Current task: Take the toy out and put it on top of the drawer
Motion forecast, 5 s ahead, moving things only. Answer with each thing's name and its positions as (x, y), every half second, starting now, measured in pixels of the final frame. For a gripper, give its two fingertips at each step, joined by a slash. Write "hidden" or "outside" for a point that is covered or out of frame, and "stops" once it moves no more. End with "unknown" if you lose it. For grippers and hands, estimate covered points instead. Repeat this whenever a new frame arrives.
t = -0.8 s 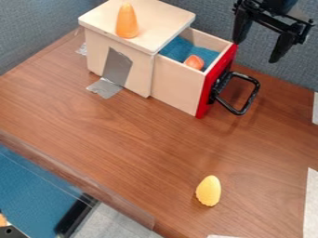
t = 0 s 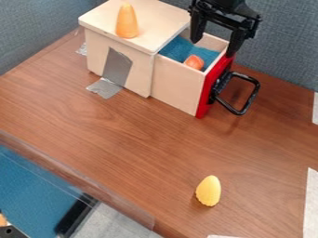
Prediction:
orange salmon sushi toy: (193, 64) (193, 64) (193, 64) (193, 64) (193, 64) (193, 64) (194, 64) (212, 38) (201, 11) (175, 1) (164, 6)
black robot gripper: (194, 42)/(229, 57) (175, 44)/(207, 56) (171, 52)/(202, 66) (170, 61)/(201, 74) (170, 65)/(202, 77) (177, 66)/(203, 75) (180, 66)/(203, 75) (199, 40)/(222, 48) outside (157, 0)/(178, 3) (152, 0)/(176, 4)

